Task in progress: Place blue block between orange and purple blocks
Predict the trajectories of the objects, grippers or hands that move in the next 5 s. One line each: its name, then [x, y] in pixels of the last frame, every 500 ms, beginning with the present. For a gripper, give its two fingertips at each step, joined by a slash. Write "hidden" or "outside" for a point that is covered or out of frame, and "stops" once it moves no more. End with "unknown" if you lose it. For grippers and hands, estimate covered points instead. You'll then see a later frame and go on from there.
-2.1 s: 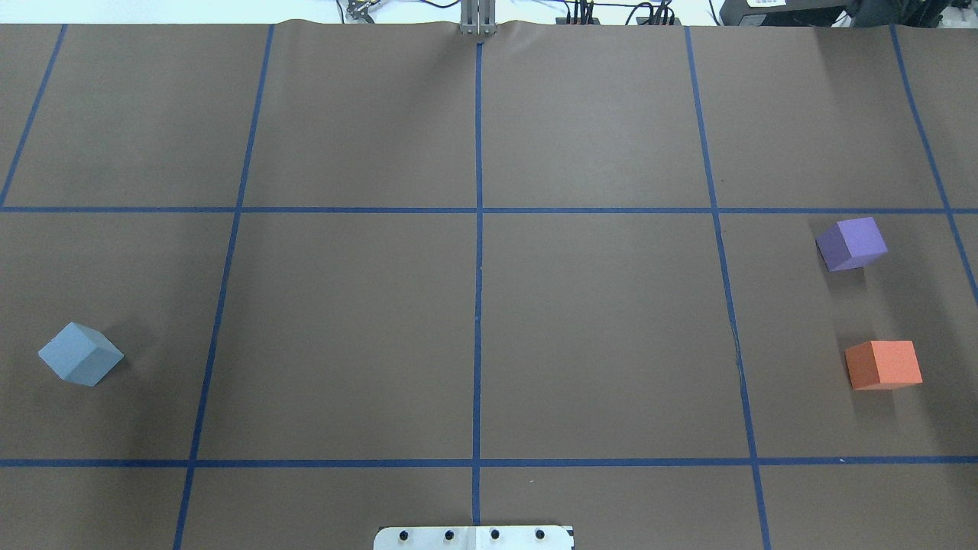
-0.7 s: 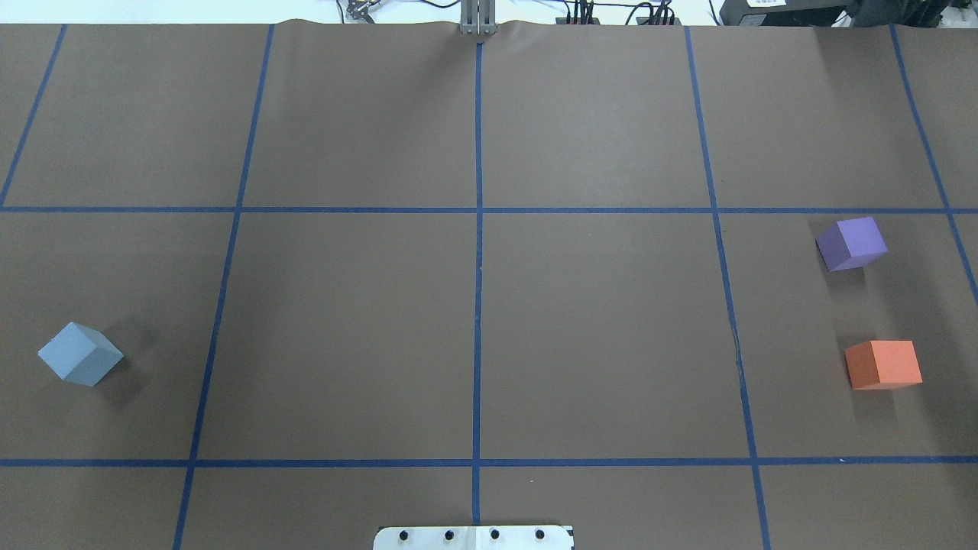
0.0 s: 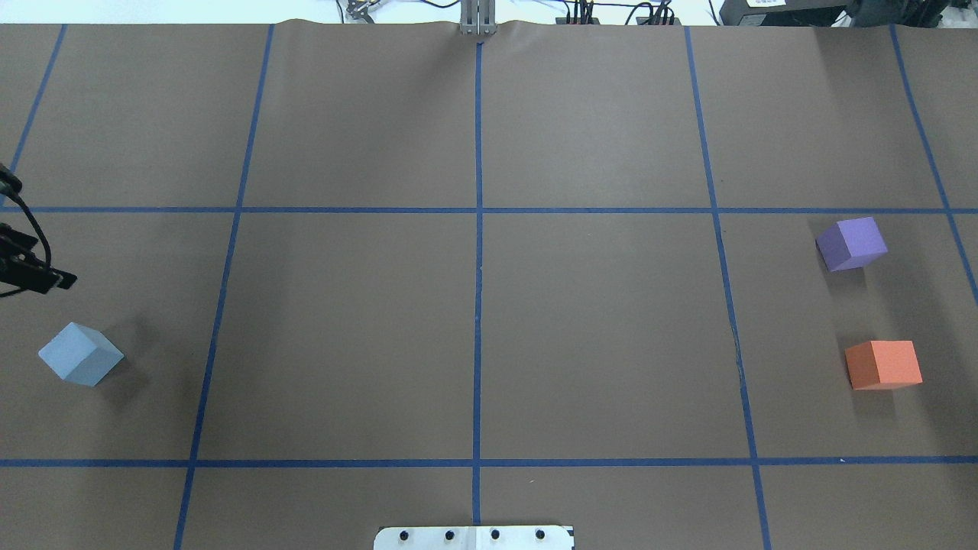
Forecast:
light blue block: [80, 353] [80, 353] [80, 353] [96, 350] [132, 339] [266, 284] [411, 270] [465, 274] [475, 278] stops
robot's left gripper: [30, 242]/[66, 276] [52, 322]/[89, 359] [50, 342]/[87, 380] [61, 348]/[95, 382] [114, 337]/[138, 355] [241, 283]/[271, 297] [407, 274]/[441, 280] [458, 281]/[491, 283] [455, 281]/[502, 283] [432, 243]/[492, 249] [272, 151]/[333, 175]

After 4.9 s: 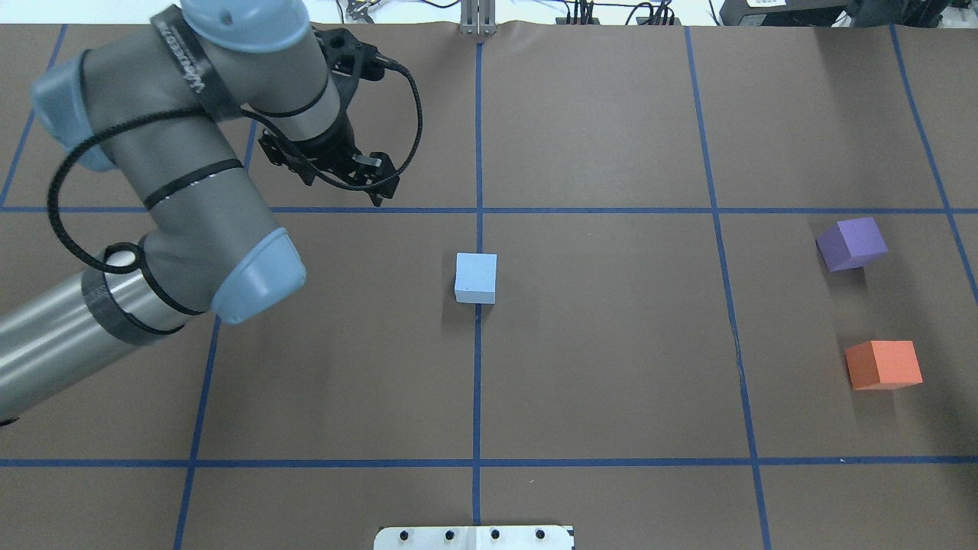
light blue block: [475, 278] [475, 278] [475, 278] [475, 278] [475, 278] [475, 278] [475, 278] [475, 278] [475, 278] [481, 278] [494, 258]
robot's left gripper: [311, 176]/[373, 197] [81, 94]/[142, 124] outside outside outside outside stops
robot's right gripper: outside outside [909, 152]/[956, 131] [673, 186]/[729, 173] [526, 233]/[587, 224] [466, 256]/[524, 253] [452, 264]/[508, 262] [447, 262]/[504, 260] [450, 268]/[506, 266] [458, 279]/[502, 276] [467, 263]/[501, 261]

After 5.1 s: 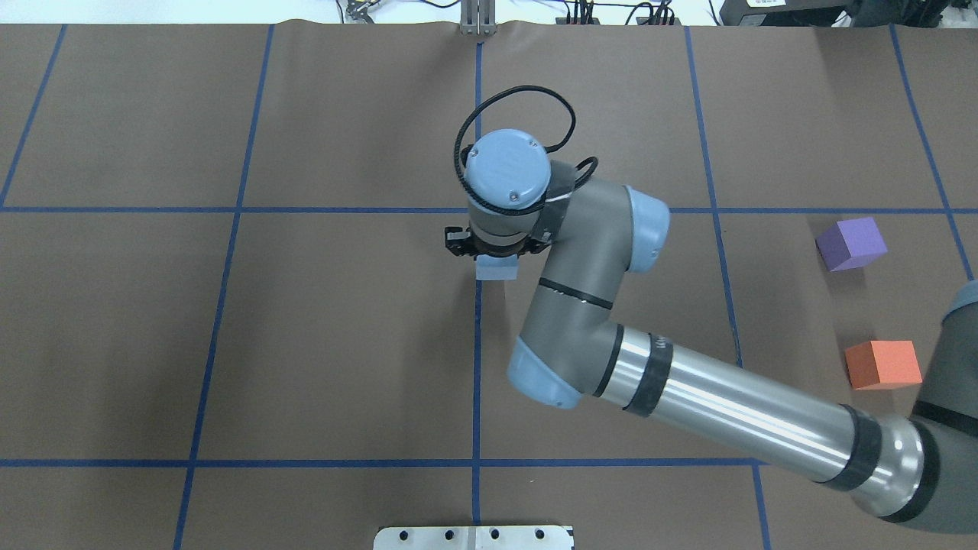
light blue block: [497, 255] [649, 235] [802, 215] [896, 231] [888, 261] [887, 285] [883, 295] [879, 306] [875, 307] stops
robot's right gripper: [478, 256]/[513, 255] [615, 203]/[650, 199] [792, 192]/[826, 183] [871, 232]/[905, 225] [859, 261]/[893, 257] [860, 288]/[894, 283] [852, 303]/[885, 298] [849, 309]/[885, 303] [837, 311]/[889, 301] [849, 289]/[903, 280] [937, 263]/outside

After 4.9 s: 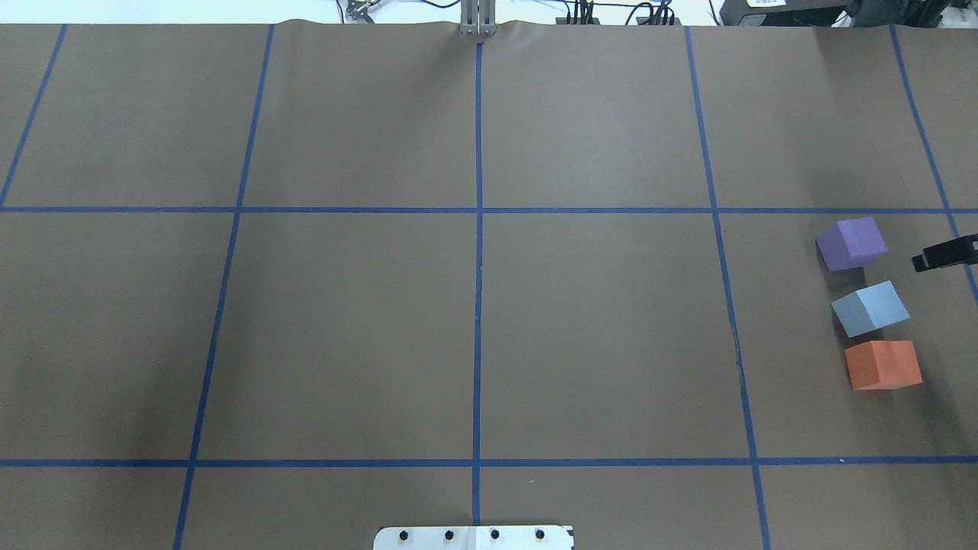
robot's right gripper: [913, 266]/[968, 257] outside outside outside outside outside outside outside outside outside outside

